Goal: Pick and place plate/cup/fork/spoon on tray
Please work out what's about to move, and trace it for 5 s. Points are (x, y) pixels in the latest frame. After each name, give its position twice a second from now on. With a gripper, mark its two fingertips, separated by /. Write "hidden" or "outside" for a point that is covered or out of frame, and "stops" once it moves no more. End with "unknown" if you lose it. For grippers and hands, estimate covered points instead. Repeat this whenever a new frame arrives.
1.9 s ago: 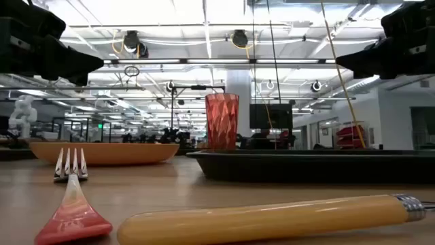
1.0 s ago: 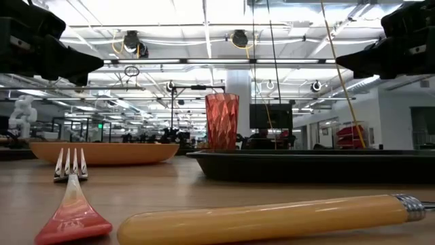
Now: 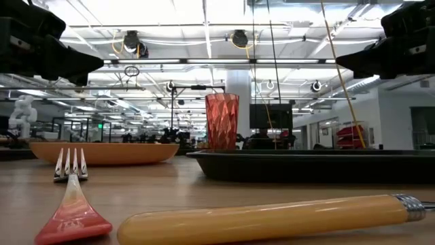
left gripper: (103, 63)/(102, 65) (103, 63)/(102, 65) (103, 63)/(102, 65) (105, 61)/(104, 63) outside outside outside outside (200, 8)/(198, 10) (219, 44)/(216, 46) (219, 44)/(216, 46)
right gripper: (336, 60)/(337, 63) (336, 60)/(337, 63) (336, 60)/(337, 63) (336, 60)/(337, 63) (336, 60)/(337, 63) (336, 60)/(337, 63) (336, 60)/(337, 63) (335, 51)/(337, 54) (335, 39)/(336, 42) (319, 23)/(320, 27) (294, 55)/(296, 58)

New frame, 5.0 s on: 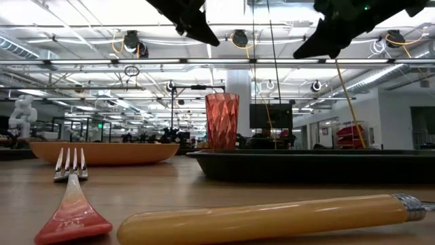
red faceted plastic cup: (222, 123) (222, 123) (222, 123) (222, 123) (220, 122) (226, 119) (232, 111) (228, 111) (229, 113) (230, 114) (234, 112)
left gripper: (219, 44)/(216, 46) (221, 47)/(218, 49) (224, 66)/(221, 68) (226, 89)/(223, 91) (224, 100)/(221, 101) (227, 102)/(224, 101) (228, 95)/(226, 95) (222, 97)/(220, 97) (223, 97)/(221, 96) (226, 97)/(224, 96) (231, 93)/(228, 93)
right gripper: (294, 55)/(296, 58) (290, 67)/(292, 70) (289, 74)/(291, 77) (290, 75)/(292, 78) (290, 75)/(292, 78) (276, 62)/(278, 65) (254, 61)/(256, 64) (234, 63)/(237, 65) (239, 84)/(237, 78) (241, 90)/(237, 84) (240, 89)/(236, 84)

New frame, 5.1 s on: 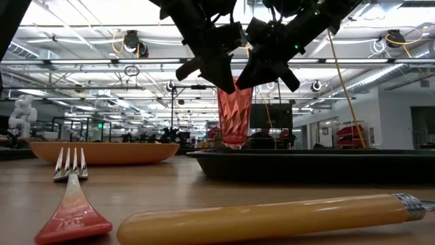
red faceted plastic cup: (235, 112) (235, 106) (249, 114) (285, 93) (335, 89) (364, 100) (378, 110) (391, 120) (393, 120) stops
left gripper: (232, 93)/(229, 93) (234, 88)/(231, 89) (224, 62)/(222, 63) (209, 62)/(206, 62) (206, 71)/(204, 72) (206, 73)/(204, 73) (208, 75)/(205, 76) (210, 78)/(207, 79) (213, 76)/(211, 77) (192, 79)/(189, 80) (165, 83)/(161, 83)
right gripper: (240, 89)/(236, 84) (240, 88)/(237, 85) (250, 94)/(248, 91) (287, 62)/(284, 59) (333, 52)/(331, 48) (357, 66)/(354, 63) (366, 79)/(363, 76) (374, 91)/(372, 88) (370, 91)/(371, 88) (351, 71)/(353, 69) (328, 47)/(331, 45)

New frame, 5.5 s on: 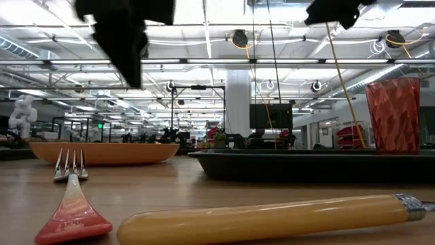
orange plate: (104, 153) (104, 153) (104, 153) (105, 153) (151, 98) (206, 71) (267, 63) (328, 55) (370, 99) (377, 121) (380, 136)
left gripper: (137, 87)/(133, 87) (125, 118)/(125, 113) (114, 148)/(117, 138) (109, 160)/(113, 150) (136, 93)/(138, 86) (184, 63)/(184, 57) (247, 59)/(245, 53) (311, 54)/(305, 49) (355, 99)/(347, 94) (361, 123)/(353, 118) (359, 121)/(350, 118)
right gripper: (305, 22)/(309, 22) (304, 17)/(307, 17) (303, 11)/(306, 13) (303, 8)/(306, 11) outside outside outside outside outside outside outside

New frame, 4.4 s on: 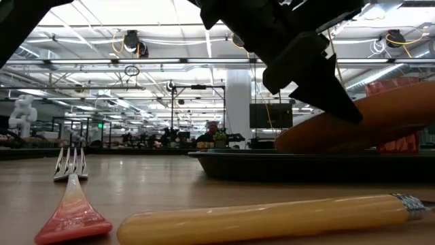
orange plate: (376, 118) (379, 134) (381, 146) (382, 151) (382, 151) (382, 151) (384, 151) stops
left gripper: (360, 122)/(352, 116) (366, 129)/(356, 125) (329, 92)/(323, 89) (289, 110)/(285, 109) (279, 137)/(276, 136) (279, 146)/(276, 145) (277, 154)/(274, 153) (265, 131)/(262, 130) (239, 94)/(235, 93) outside (158, 46)/(152, 46)

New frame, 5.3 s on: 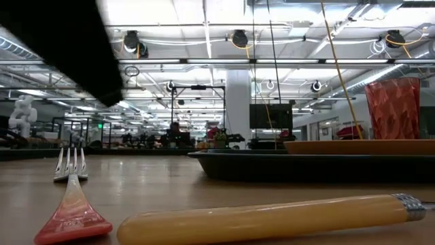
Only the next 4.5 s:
fork with red handle: (73, 197) (73, 197) (73, 197) (73, 197) (73, 197) (73, 197) (73, 197) (76, 195) (93, 181) (111, 167)
left gripper: (117, 102)/(109, 105) (94, 119)/(74, 125) (92, 129)/(63, 137) (78, 142)/(46, 145) (65, 153)/(29, 154) (92, 157)/(49, 161) (93, 187)/(46, 193) (99, 185)/(57, 188) (119, 174)/(94, 175) (139, 163)/(131, 161)

